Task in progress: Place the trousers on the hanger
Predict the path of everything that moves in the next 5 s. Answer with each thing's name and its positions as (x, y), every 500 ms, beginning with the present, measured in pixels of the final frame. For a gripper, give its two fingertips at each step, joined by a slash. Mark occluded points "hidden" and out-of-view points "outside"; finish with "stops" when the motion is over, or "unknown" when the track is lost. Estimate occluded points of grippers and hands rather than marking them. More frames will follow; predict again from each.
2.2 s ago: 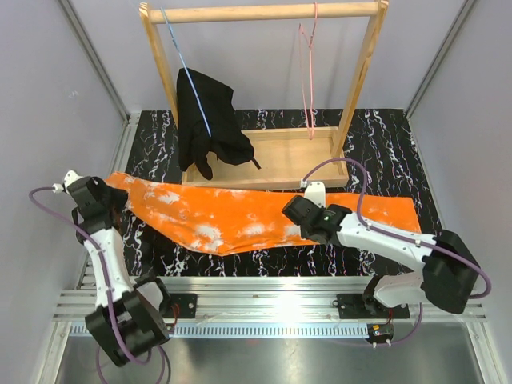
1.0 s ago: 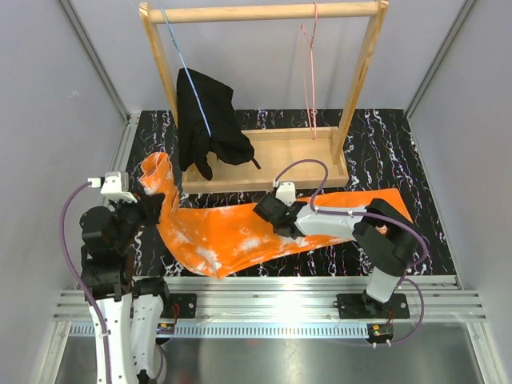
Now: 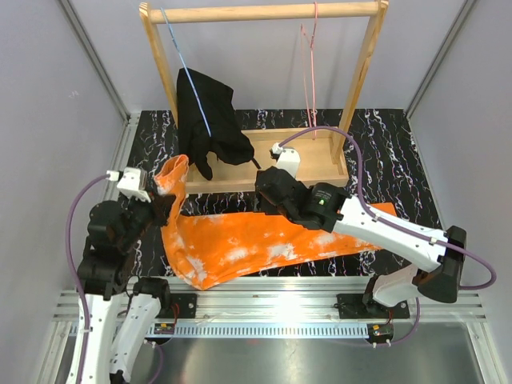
orange tie-dye trousers: (256, 237) (264, 237) (268, 237) (272, 232) (274, 232) (281, 227) (303, 220) (320, 224) (322, 227) (323, 227) (326, 229)
robot's left gripper: (171, 194)/(174, 194) (200, 181)/(203, 181) (222, 213)/(224, 214) (230, 221)/(232, 222) (236, 226)/(239, 228) (217, 215)/(252, 215) (203, 211)/(238, 214) (232, 195)/(262, 202) (231, 220)/(257, 226) (234, 233)/(260, 237) (236, 234)/(262, 238)
robot's right gripper: (253, 199)/(270, 199) (248, 200)/(271, 200) (239, 192)/(267, 193) (226, 205)/(251, 208) (232, 212)/(234, 213) (252, 198)/(254, 197) (327, 181)/(330, 181) (354, 183)/(356, 184) (361, 185)/(363, 186) (368, 190)/(371, 191) (388, 203)/(393, 205)

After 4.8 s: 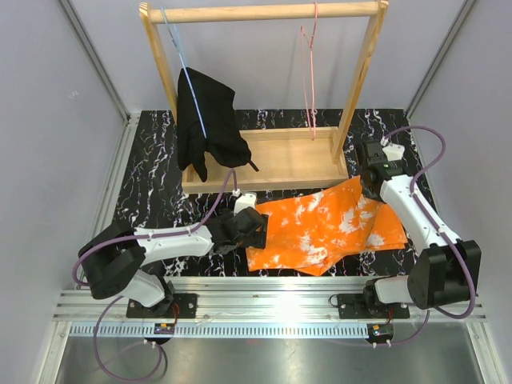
orange tie-dye trousers: (324, 228) (330, 232) (330, 232) (330, 232) (330, 232) (328, 232) (313, 229) (301, 231) (298, 232) (295, 233) (293, 234)
robot's left gripper: (236, 233)/(262, 237) (236, 234)/(262, 238) (236, 230)/(262, 232) (237, 247)/(262, 248) (255, 254)/(276, 255) (264, 254)/(265, 254) (242, 237)/(243, 237) (231, 240)/(231, 240) (227, 245)/(227, 245) (222, 248)/(223, 248) (222, 248)/(222, 248)
robot's right gripper: (380, 197)/(382, 198) (394, 202)/(422, 214) (386, 207)/(386, 207) (354, 219)/(354, 219) (347, 222)/(347, 222) (343, 221)/(343, 221) (347, 181)/(358, 185) (341, 118)/(355, 122) (305, 114)/(320, 116) (302, 120)/(317, 121) (315, 122)/(315, 122)

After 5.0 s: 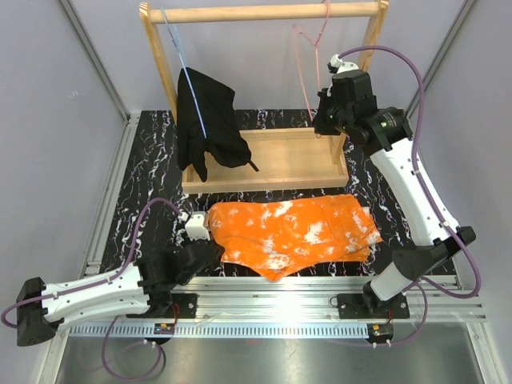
orange tie-dye trousers: (293, 234) (293, 234) (293, 234) (293, 234) (293, 234) (298, 233) (305, 229) (308, 230) (299, 230) (299, 235) (302, 238)
pink wire hanger: (312, 70) (313, 65) (316, 78) (322, 71) (329, 59) (323, 140) (290, 195) (276, 224) (282, 233) stops
robot's left gripper: (222, 248)/(222, 248) (222, 249)/(222, 249) (222, 249)/(223, 249) (222, 249)/(223, 249) (223, 248)/(223, 248) (231, 241)/(231, 241) (247, 234)/(248, 234) (262, 245)/(263, 246) (249, 237)/(249, 238) (244, 238)/(245, 239) (282, 251)/(282, 252)
robot's right gripper: (315, 123)/(315, 123) (316, 114)/(316, 114) (321, 134)/(321, 134) (323, 127)/(323, 127) (331, 113)/(331, 113) (328, 181)/(328, 181) (300, 246)/(300, 246) (284, 272)/(284, 272) (287, 277)/(287, 277) (281, 278)/(281, 278) (289, 276)/(289, 276)

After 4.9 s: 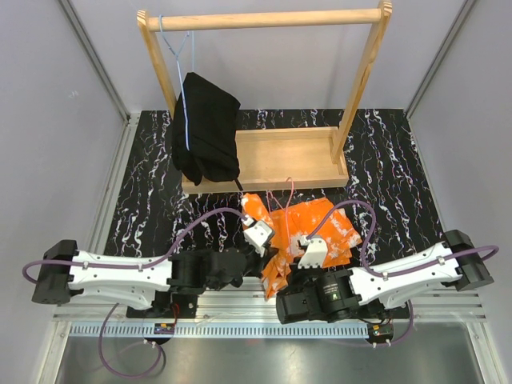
pink wire hanger: (282, 233) (288, 235) (294, 236) (293, 237) (288, 238) (287, 238) stops
robot's left gripper: (277, 248)/(277, 249) (292, 262)/(293, 262) (305, 268)/(306, 268) (302, 264)/(309, 271) (282, 255)/(293, 268) (267, 245)/(279, 255) (271, 234)/(280, 239) (276, 236)/(286, 239) (279, 243)/(290, 244) (276, 242)/(286, 243) (286, 239)/(295, 240)
robot's right gripper: (289, 276)/(289, 276) (296, 278)/(296, 278) (307, 278)/(307, 278) (306, 281)/(306, 281) (298, 284)/(298, 284) stops

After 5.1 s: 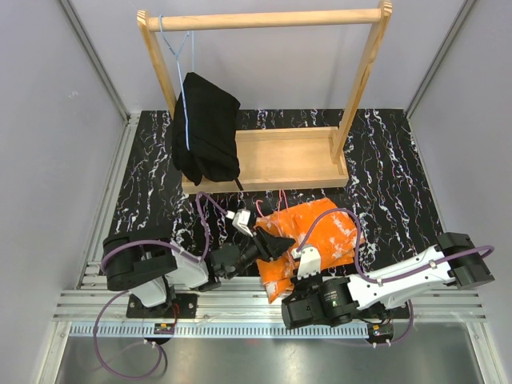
orange tie-dye trousers: (304, 239) (304, 239) (302, 241) (301, 243) (300, 243) (298, 243) (300, 236) (306, 227) (308, 224) (307, 224) (295, 227)
pink wire hanger: (283, 238) (284, 238) (280, 238) (280, 238) (274, 238) (263, 236) (255, 230) (254, 222) (262, 214) (268, 209) (267, 201)
robot's left gripper: (288, 239)/(295, 239) (293, 238)/(293, 238) (283, 246)/(283, 246) (283, 246)/(283, 246) (278, 246)/(278, 246) (269, 245)/(269, 245) (263, 231)/(263, 231) (254, 230)/(254, 230) (261, 224)/(262, 224) (267, 220)/(268, 220) (274, 208)/(275, 208)
robot's right gripper: (297, 287)/(297, 287) (298, 287)/(298, 287) (302, 269)/(328, 264) (303, 238)/(331, 237) (298, 247)/(324, 245) (304, 248)/(304, 248) (296, 218)/(296, 218) (316, 211)/(316, 211) (337, 215)/(337, 215) (335, 219)/(335, 219) (336, 212)/(364, 218)

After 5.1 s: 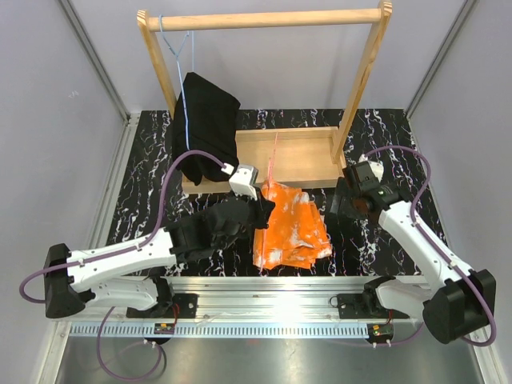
orange tie-dye trousers: (290, 227) (278, 210) (269, 183) (280, 161) (256, 132) (239, 126) (233, 132) stops
pink wire hanger: (266, 198) (269, 168) (267, 130) (272, 104) (244, 75) (220, 70) (209, 75) stops
robot's left gripper: (273, 203)/(274, 203) (274, 170)/(275, 170) (272, 124)/(273, 124) (281, 104)/(282, 104) (253, 55)/(253, 55) (220, 55)/(221, 55) (212, 72)/(213, 72) (191, 72)/(216, 58) (167, 105)/(198, 101) (157, 162)/(189, 161) (153, 185)/(184, 184)

